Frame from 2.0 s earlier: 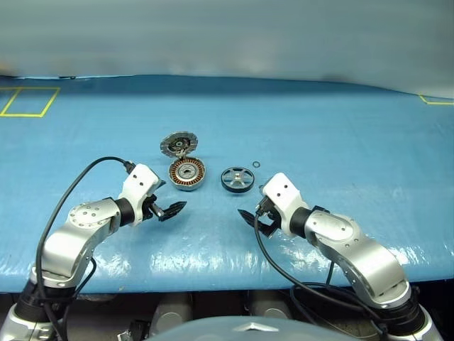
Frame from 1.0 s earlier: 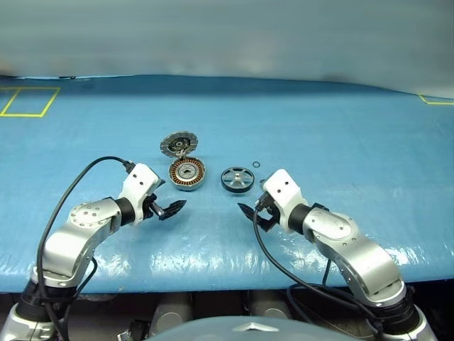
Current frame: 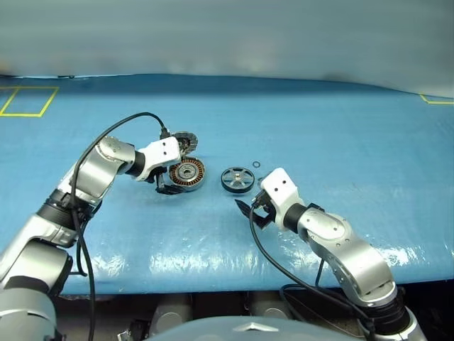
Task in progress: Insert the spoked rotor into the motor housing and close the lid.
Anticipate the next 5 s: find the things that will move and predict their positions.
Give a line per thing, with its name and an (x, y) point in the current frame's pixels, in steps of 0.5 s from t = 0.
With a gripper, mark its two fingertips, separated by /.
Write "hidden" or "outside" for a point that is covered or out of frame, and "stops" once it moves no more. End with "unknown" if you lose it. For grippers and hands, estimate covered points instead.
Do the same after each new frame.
motor housing with copper coils: (187, 174) (187, 174) (187, 174) (187, 174) (187, 174) (188, 173) (184, 175) (187, 193) (192, 205) (199, 210) (199, 210)
round metal motor lid: (179, 144) (179, 144) (179, 144) (179, 144) (179, 144) (178, 143) (176, 146) (178, 162) (182, 173) (190, 180) (187, 180)
left gripper: (185, 190)/(180, 161) (182, 197)/(182, 163) (184, 196)/(185, 165) (185, 194)/(186, 166) (182, 200)/(185, 169) (188, 191)/(189, 171) (184, 191)/(185, 174) (185, 209)/(188, 191) (189, 223)/(192, 204) (192, 241)/(200, 199) (201, 232)/(209, 193)
right gripper: (235, 199)/(258, 179) (234, 199)/(258, 179) (233, 199)/(258, 180) (233, 200)/(258, 182) (233, 200)/(258, 183) (233, 201)/(258, 183) (232, 200)/(257, 183) (230, 202)/(254, 184) stops

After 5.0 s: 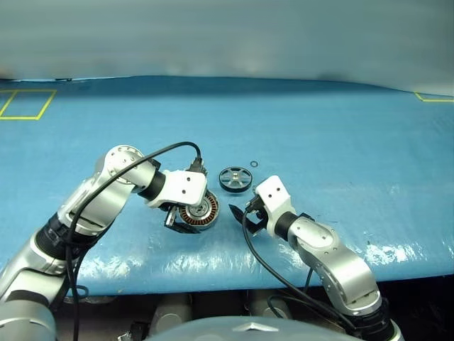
left gripper: (201, 232)/(209, 193) (211, 226)/(205, 192) (212, 220)/(191, 190) (195, 222)/(170, 199) (189, 224)/(162, 204) (190, 224)/(164, 205) (193, 224)/(167, 204) (195, 222)/(169, 202) (195, 224)/(169, 203) (194, 229)/(168, 209) (196, 231)/(169, 211)
right gripper: (228, 205)/(253, 187) (241, 181)/(268, 167) (248, 156)/(278, 146) (251, 161)/(278, 151) (247, 164)/(271, 154) (244, 166)/(265, 156) (245, 167)/(260, 160) (257, 162)/(265, 157) (255, 162)/(261, 157) (213, 182)/(218, 173) (198, 197)/(203, 190)

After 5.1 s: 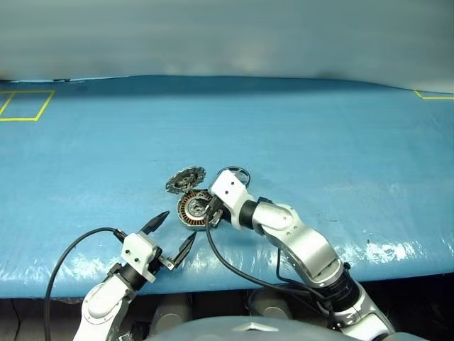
right gripper: (196, 200)/(201, 193) (194, 206)/(199, 201) (193, 208)/(199, 203) (191, 207)/(202, 195) (192, 207)/(202, 196) (195, 208)/(198, 205) (194, 208)/(197, 205) (194, 207)/(197, 205) (198, 205)/(201, 201) (218, 190)/(223, 184) (233, 180)/(240, 171)

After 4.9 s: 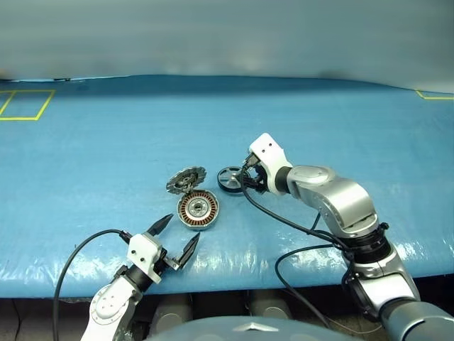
spoked rotor: (235, 179) (233, 180) (236, 182) (238, 180) (228, 197) (201, 207) (198, 204) (202, 204) (200, 206) stops
left gripper: (200, 232)/(173, 214) (199, 232)/(172, 215) (199, 234)/(172, 215) (199, 234)/(172, 216) (199, 234)/(172, 217) (196, 232)/(170, 215) (196, 233)/(170, 216) (196, 234)/(169, 217) (197, 234)/(170, 217) (197, 233)/(170, 216) (176, 228)/(148, 212)
right gripper: (233, 178)/(240, 170) (231, 185)/(240, 175) (235, 189)/(241, 181) (236, 187)/(241, 181) (228, 207)/(233, 201) (207, 217)/(211, 211) (200, 214)/(204, 208) (204, 214)/(207, 208) (202, 215)/(206, 208) (200, 208)/(209, 197) (221, 193)/(226, 187)

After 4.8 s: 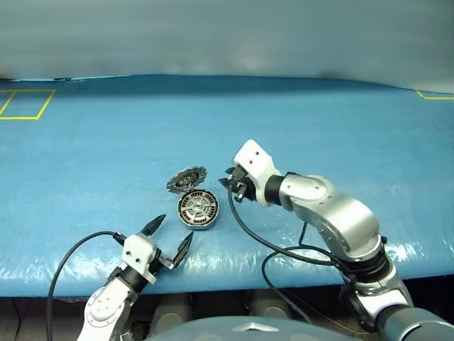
round metal motor lid: (187, 180) (187, 180) (187, 180) (187, 179) (188, 179) (189, 179) (196, 197) (201, 207) stops
left gripper: (194, 231)/(166, 215) (150, 224)/(121, 209) (124, 188)/(121, 186) (150, 179)/(148, 178) (177, 171)/(176, 169) (200, 166)/(199, 164) (210, 184)/(209, 182) (214, 200)/(213, 198) (196, 188)/(195, 186) (175, 195)/(173, 193) (178, 217)/(175, 215)
right gripper: (219, 180)/(225, 170) (226, 214)/(227, 211) (220, 222)/(221, 219) (224, 221)/(225, 218) (228, 220)/(229, 218) (231, 220)/(233, 218) (232, 220)/(234, 217) (232, 220)/(234, 217) (241, 203)/(248, 200) (216, 193)/(237, 177) (191, 202)/(214, 181)

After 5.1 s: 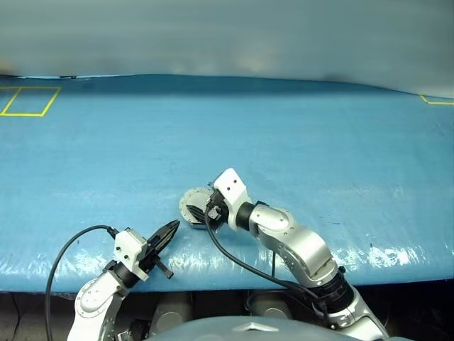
left gripper: (180, 222)/(177, 220) (179, 218)/(176, 216) (178, 218)/(175, 217) (177, 219)/(175, 217) (177, 221)/(174, 219) (177, 222)/(174, 220) (178, 223)/(176, 221) (179, 224)/(177, 222) (166, 215)/(164, 213) (164, 196)/(161, 194) (184, 183)/(182, 181)
right gripper: (187, 205)/(209, 183) (185, 212)/(206, 189) (188, 212)/(205, 191) (189, 207)/(206, 187) (187, 205)/(203, 187) (184, 205)/(199, 186) stops

